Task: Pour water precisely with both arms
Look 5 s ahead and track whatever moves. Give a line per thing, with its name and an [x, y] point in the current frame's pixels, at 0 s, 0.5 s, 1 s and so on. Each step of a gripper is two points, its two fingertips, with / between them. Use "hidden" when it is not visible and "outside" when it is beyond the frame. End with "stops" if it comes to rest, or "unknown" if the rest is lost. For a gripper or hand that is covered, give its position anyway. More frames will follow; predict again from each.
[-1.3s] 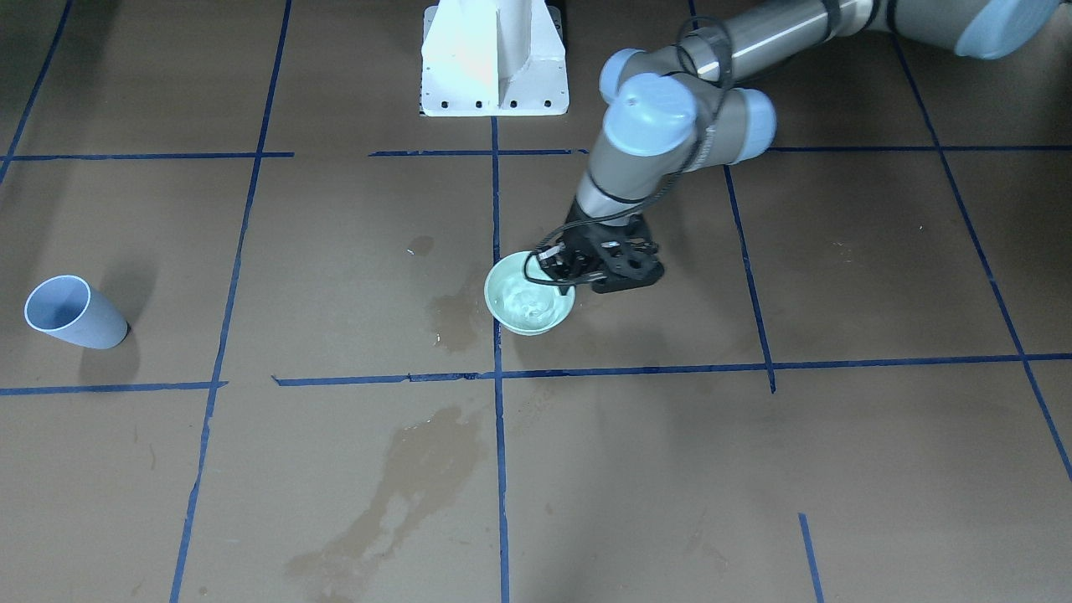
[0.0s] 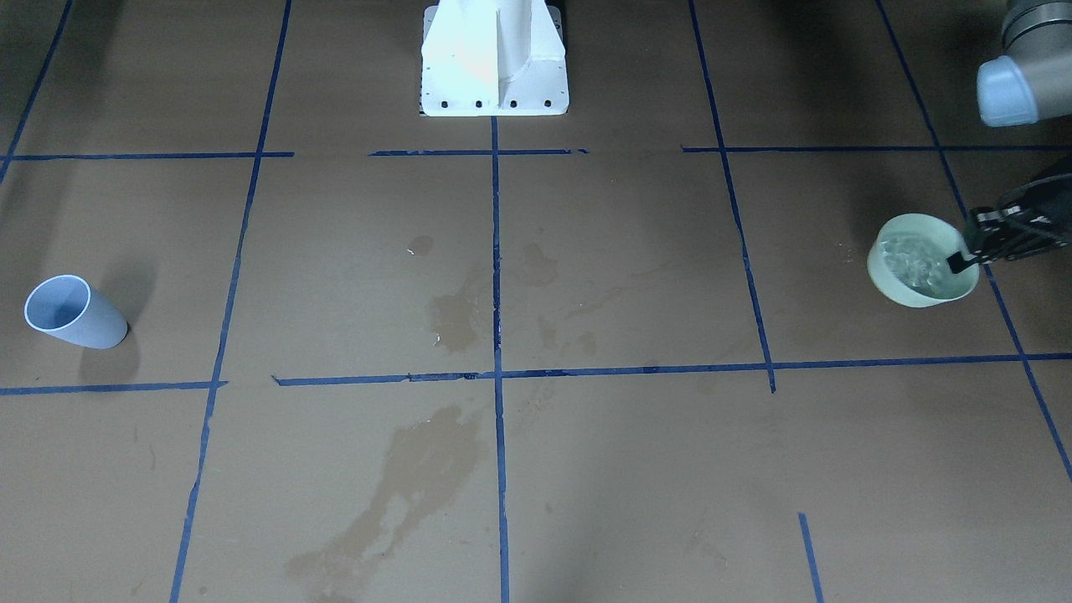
pale green bowl: [923, 261] [936, 263] [949, 264] [928, 266] [891, 269] [876, 272] stops
robot's left gripper: [949, 271]/[948, 270] [1001, 243]/[1000, 242] [999, 259]/[998, 259] [936, 274]/[935, 274] [906, 272]/[905, 272] [899, 280]/[896, 279] [912, 281]/[883, 278] [968, 283]/[918, 274] outside/[1040, 245] outside outside

